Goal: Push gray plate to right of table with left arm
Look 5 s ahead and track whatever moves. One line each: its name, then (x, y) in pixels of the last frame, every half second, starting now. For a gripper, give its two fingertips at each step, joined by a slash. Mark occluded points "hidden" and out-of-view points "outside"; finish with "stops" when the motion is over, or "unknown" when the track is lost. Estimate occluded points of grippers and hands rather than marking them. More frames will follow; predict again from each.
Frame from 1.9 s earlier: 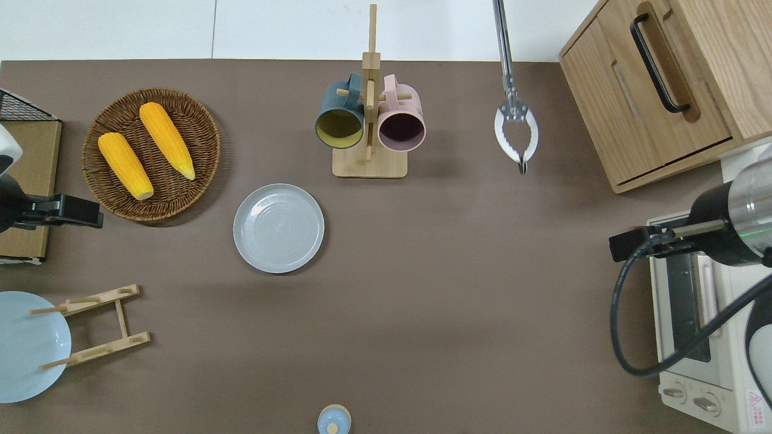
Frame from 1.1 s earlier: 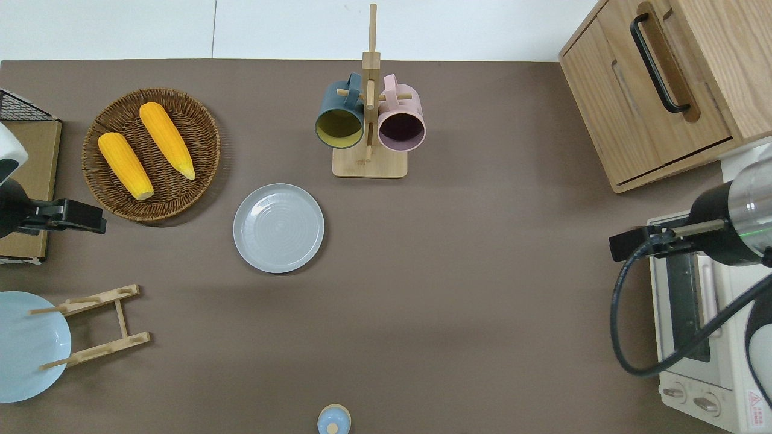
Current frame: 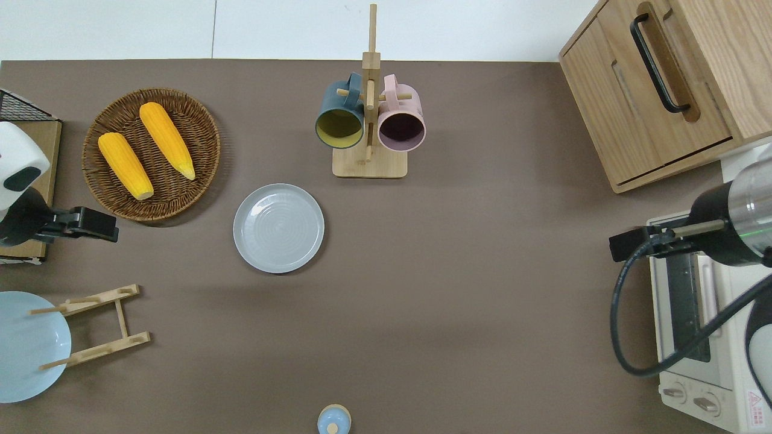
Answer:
gray plate: (279, 228) (279, 228) (279, 228) (279, 228) (279, 228) (279, 228) (279, 228) (279, 228) (281, 227) (284, 227) (309, 231)
left gripper: (118, 228)/(117, 240) (123, 229)/(122, 241) (159, 223)/(158, 235) (191, 222)/(190, 233) (240, 225)/(239, 236) (253, 229)/(251, 239) (263, 230)/(261, 239) (264, 234)/(261, 242) (263, 234)/(259, 244) (266, 233)/(261, 243) (293, 238)/(289, 247)

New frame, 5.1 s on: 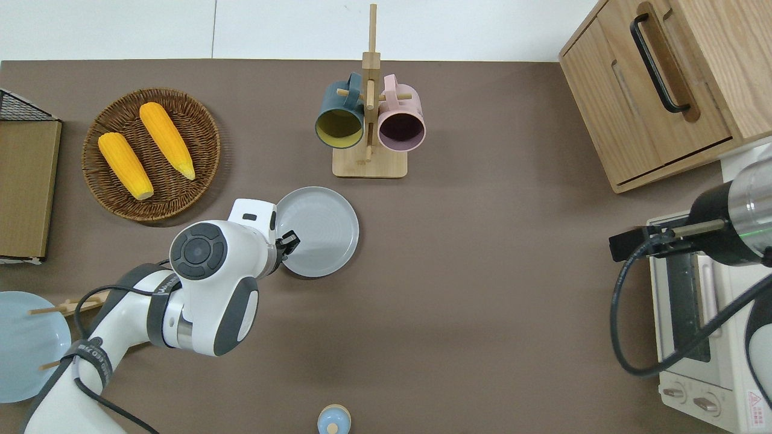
gray plate: (314, 231) (351, 244) (381, 247) (411, 250) (440, 253) (454, 262) (469, 270) stops
left gripper: (298, 239)/(293, 248) (340, 252)/(334, 261) (373, 257)/(367, 265) (406, 262)/(400, 268) (439, 266)/(433, 271) (453, 276)/(447, 281) (466, 286)/(460, 290) (458, 272)/(453, 277) (408, 250)/(404, 258) (327, 242)/(326, 251) (158, 240)/(158, 250)

